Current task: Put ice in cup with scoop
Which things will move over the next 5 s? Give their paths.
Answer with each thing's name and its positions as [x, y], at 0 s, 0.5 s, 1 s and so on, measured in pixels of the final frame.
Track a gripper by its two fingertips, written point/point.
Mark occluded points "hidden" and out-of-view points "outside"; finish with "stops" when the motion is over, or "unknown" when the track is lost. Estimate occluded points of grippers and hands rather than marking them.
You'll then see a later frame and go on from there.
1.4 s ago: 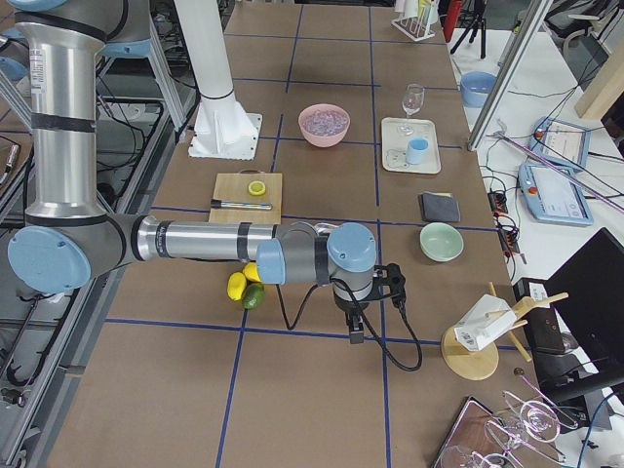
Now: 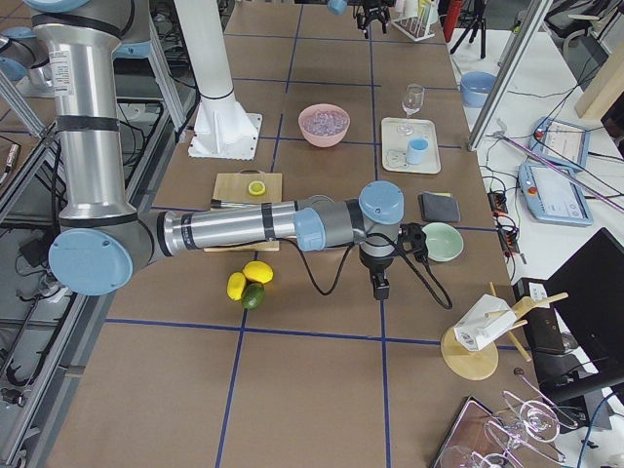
metal scoop: [328, 235] [328, 235] [328, 235] [328, 235] [328, 235] [328, 235] [328, 235] [328, 235] [328, 235] [330, 217] [333, 199]
robot's left gripper: [383, 36]/[367, 41] [361, 74]/[342, 74] [342, 98]/[322, 97] [337, 107]/[317, 106] [335, 116]/[315, 116] stops
robot's right gripper: [370, 263]/[378, 295] [367, 253]/[375, 283] [363, 248]/[372, 277] [354, 239]/[363, 267] [344, 219]/[350, 246] [325, 210]/[329, 233] [302, 221]/[303, 243] [297, 232]/[297, 252] [294, 238]/[294, 244] [294, 234]/[294, 239] [294, 215]/[295, 220]

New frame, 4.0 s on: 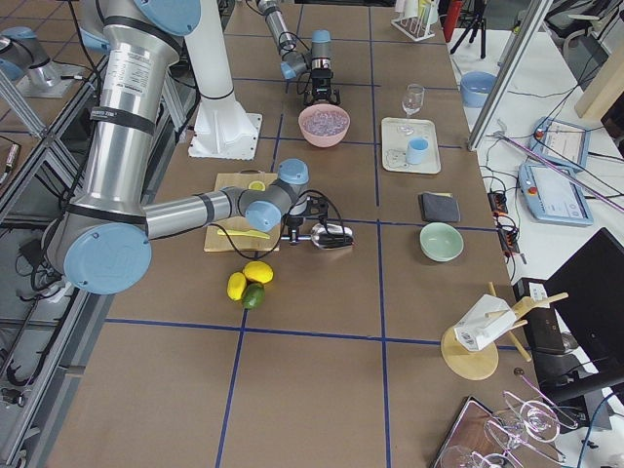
metal scoop: [328, 235] [330, 217] [333, 199] [335, 181] [330, 159] [325, 136] [319, 123] [311, 119] [306, 119] stops
robot's right gripper: [294, 238]/[294, 244] [294, 234]/[294, 239] [294, 215]/[295, 220] [308, 198]/[312, 202] [309, 174]/[313, 178] [303, 142]/[307, 145] [292, 126]/[297, 128] [288, 119]/[292, 121] [288, 119]/[292, 120] [287, 122]/[291, 123] [289, 125]/[293, 126]

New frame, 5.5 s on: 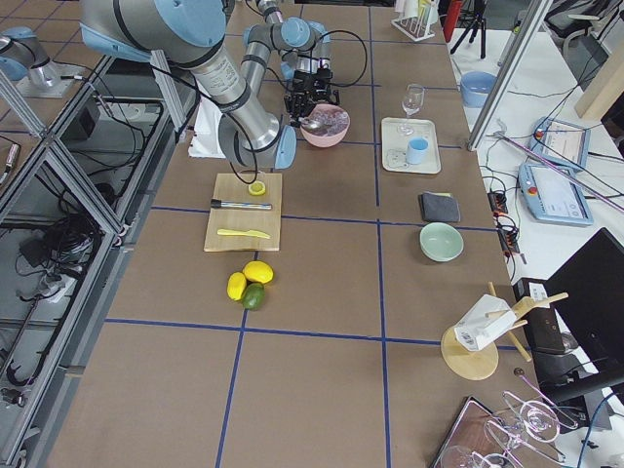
metal scoop: [311, 125] [313, 126] [315, 128] [316, 128] [318, 127] [316, 119] [335, 121] [360, 127] [381, 134] [392, 146] [398, 149]
robot's right gripper: [293, 128]/[297, 129] [295, 133]/[299, 134] [295, 140]/[299, 142] [294, 141]/[298, 142] [297, 143]/[300, 145] [297, 136]/[300, 138] [302, 125]/[305, 128] [327, 135]/[330, 138] [357, 149]/[361, 152] [371, 162]/[375, 165] [373, 158]/[377, 160]

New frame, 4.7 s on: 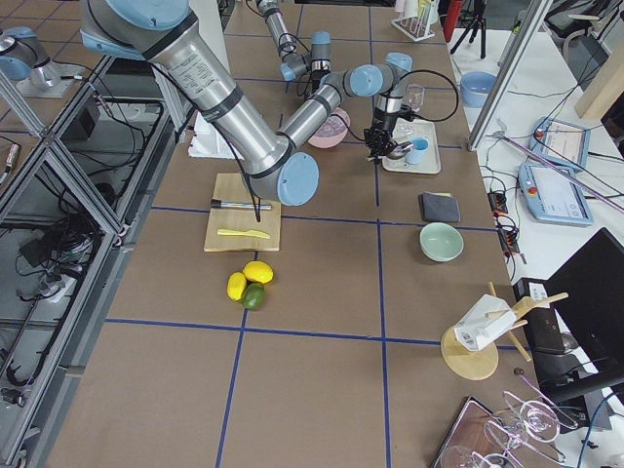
metal scoop: [397, 151] [399, 148] [402, 144] [404, 140] [404, 139] [405, 137] [406, 135] [391, 145] [374, 156] [354, 186] [340, 209]
robot's right gripper: [372, 161]/[376, 164] [376, 155]/[380, 157] [381, 147]/[385, 150] [383, 143]/[388, 145] [384, 142]/[389, 145] [385, 142]/[389, 145] [383, 137]/[387, 140] [370, 126]/[371, 130] [340, 145]/[340, 149] [320, 186]/[319, 191] [301, 215]/[300, 219]

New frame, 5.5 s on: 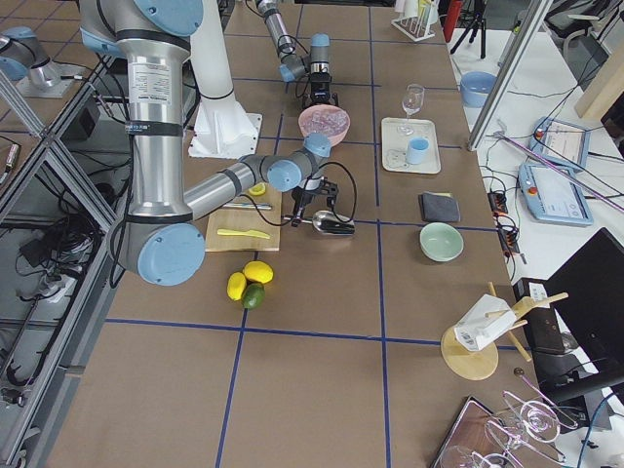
robot's left gripper: [332, 121]/[312, 122] [332, 121]/[312, 122] [332, 121]/[312, 122] [332, 121]/[312, 121] [332, 121]/[312, 121] [338, 117]/[317, 118] [370, 92]/[350, 97] [396, 64]/[379, 73] [404, 16]/[393, 27] outside/[376, 3] outside/[352, 1]
robot's right gripper: [295, 222]/[294, 226] [296, 218]/[294, 228] [310, 201]/[307, 220] [338, 209]/[340, 230] [342, 266]/[352, 294] [324, 310]/[331, 344] [324, 309]/[330, 344] [324, 309]/[330, 344] [324, 310]/[330, 345] stops

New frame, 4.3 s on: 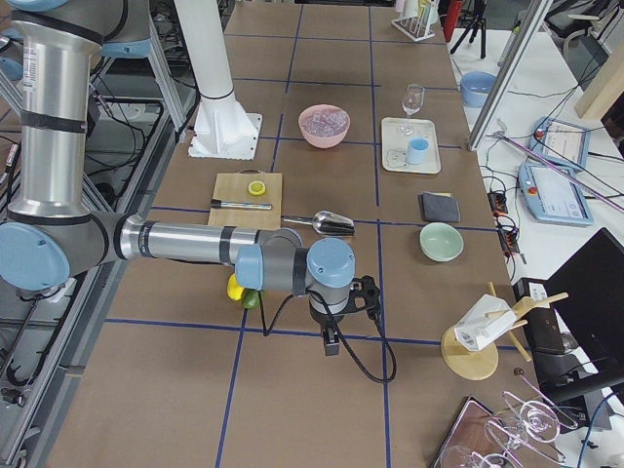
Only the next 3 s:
robot's left gripper: outside/[388, 7] outside/[359, 1] outside stops

